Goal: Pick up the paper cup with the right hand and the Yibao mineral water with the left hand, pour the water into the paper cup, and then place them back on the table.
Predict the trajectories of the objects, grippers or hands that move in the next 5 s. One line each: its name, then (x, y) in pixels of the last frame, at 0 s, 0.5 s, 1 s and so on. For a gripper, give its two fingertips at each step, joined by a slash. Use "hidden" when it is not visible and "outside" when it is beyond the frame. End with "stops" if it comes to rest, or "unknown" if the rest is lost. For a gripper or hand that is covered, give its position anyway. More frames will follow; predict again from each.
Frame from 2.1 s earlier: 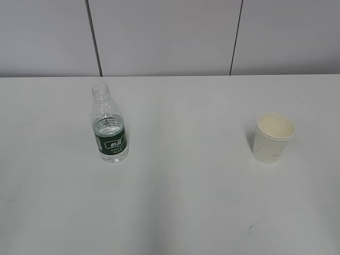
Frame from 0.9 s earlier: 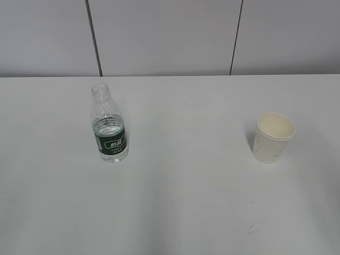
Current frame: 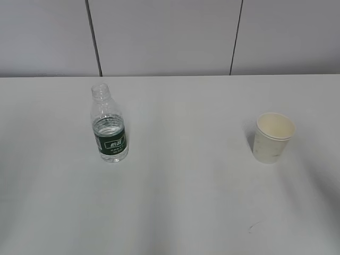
robot's left gripper: outside outside outside (19, 131)/(35, 136) (40, 138)/(54, 145) (45, 133)/(66, 141) (57, 156)/(82, 167) stops
robot's right gripper: outside outside outside outside (331, 116)/outside (311, 134)/outside (295, 145)/(323, 142) (285, 163)/(312, 160) (283, 159)/(309, 156) (280, 158)/(312, 154) (277, 155)/(308, 153)

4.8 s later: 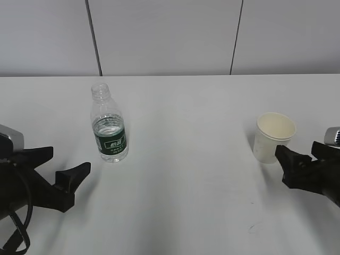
white paper cup: (273, 138) (273, 138) (271, 137) (268, 135) (266, 134) (261, 135) (256, 136) (252, 137) (250, 138) stops
robot's left gripper: (57, 157)/(82, 168) (57, 156)/(82, 168) (57, 156)/(82, 168) (57, 156)/(82, 168) (57, 156)/(82, 168) (58, 163)/(83, 175) (63, 151)/(87, 162) (84, 137)/(107, 148) (98, 125)/(119, 135) (103, 122)/(124, 132) (106, 115)/(127, 124)
robot's right gripper: (281, 152)/(313, 149) (266, 160)/(296, 157) (257, 149)/(285, 147) (252, 145)/(280, 143) (250, 143)/(277, 140) (251, 141)/(274, 139) (244, 143)/(265, 140) (237, 146)/(257, 141) stops

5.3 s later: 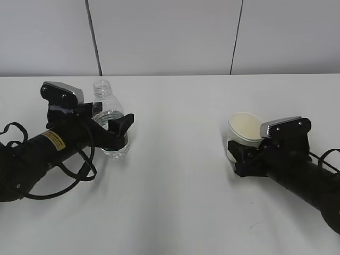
clear water bottle with green label: (110, 121) (111, 121) (112, 121) (110, 119) (102, 117) (95, 115) (96, 112) (99, 109) (99, 109) (97, 106) (95, 103)
white paper cup: (246, 138) (231, 143) (214, 147) (198, 149) (172, 154) (154, 148) (152, 148) (152, 150) (153, 149) (153, 147) (152, 146)
robot's left gripper: (108, 110)/(128, 118) (112, 111)/(126, 118) (118, 114)/(132, 122) (116, 109)/(129, 119) (109, 107)/(121, 120) (103, 106)/(114, 120) (105, 100)/(113, 116) (108, 100)/(113, 119) (107, 99)/(110, 119) (105, 97)/(107, 117) (103, 94)/(104, 114)
robot's right gripper: (233, 146)/(252, 141) (217, 151)/(235, 142) (201, 159)/(216, 147) (191, 159)/(204, 147) (163, 167)/(175, 151) (146, 159)/(158, 143) (146, 162)/(157, 146) (147, 163)/(158, 147) (148, 162)/(159, 146) (149, 159)/(159, 143) (149, 159)/(160, 144)

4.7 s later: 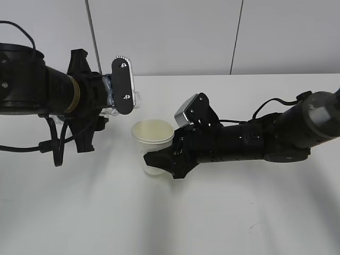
clear water bottle with green label: (96, 104) (94, 102) (94, 99) (93, 97) (92, 95) (92, 95) (91, 95) (89, 94) (89, 94) (93, 93) (93, 93)
robot's left gripper: (103, 96)/(104, 115) (102, 93)/(103, 112) (103, 90)/(102, 110) (102, 88)/(101, 108) (101, 85)/(98, 105) (101, 84)/(98, 104) (100, 83)/(97, 102) (98, 81)/(95, 101) (98, 81)/(95, 101) stops

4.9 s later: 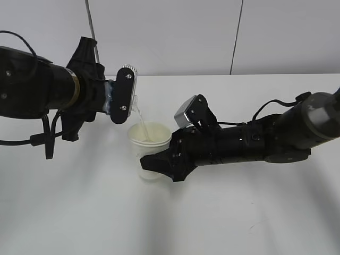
clear water bottle with green label: (93, 93) (93, 93) (93, 92) (93, 92) (93, 93) (95, 96) (97, 100) (97, 103) (95, 108) (92, 102) (80, 86)
white paper cup: (150, 150) (150, 149) (151, 149) (151, 149) (151, 148) (152, 146) (153, 143) (156, 138) (158, 134) (160, 131) (164, 124)
robot's left gripper: (101, 81)/(97, 101) (101, 81)/(97, 100) (100, 80)/(96, 99) (100, 79)/(96, 99) (100, 80)/(96, 99) (101, 81)/(98, 100) (102, 90)/(105, 110) (103, 91)/(110, 109) (100, 95)/(113, 109) (95, 96)/(110, 106) (86, 80)/(99, 86)
robot's right gripper: (145, 162)/(155, 147) (145, 161)/(156, 146) (146, 161)/(156, 146) (146, 161)/(156, 146) (146, 161)/(156, 146) (146, 160)/(157, 146) (146, 153)/(158, 140) (149, 149)/(161, 137) (150, 143)/(163, 132) (152, 143)/(165, 132) (155, 132)/(169, 123)

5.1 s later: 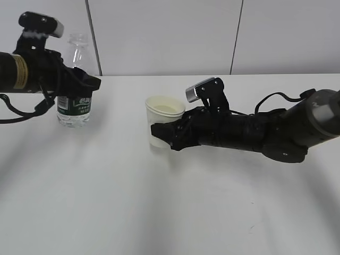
clear water bottle with green label: (76, 83) (76, 83) (80, 87) (80, 83) (81, 85) (83, 92) (83, 95) stops
white paper cup: (165, 122) (178, 101) (208, 89) (242, 84) (249, 89) (246, 95) (245, 98) (245, 100) (244, 102) (242, 103) (242, 104)
robot's left gripper: (83, 77)/(96, 82) (82, 77)/(95, 82) (87, 82)/(99, 86) (86, 77)/(98, 82) (85, 74)/(97, 78) (88, 86)/(100, 90) (88, 88)/(100, 92) stops
robot's right gripper: (156, 129)/(170, 120) (168, 108)/(185, 102) (198, 93)/(217, 90) (233, 90)/(252, 89) (236, 96)/(256, 94) (234, 103)/(253, 101) (234, 103)/(253, 101) (233, 108)/(252, 106) (232, 107)/(251, 105) (230, 108)/(250, 105) (229, 110)/(251, 107)

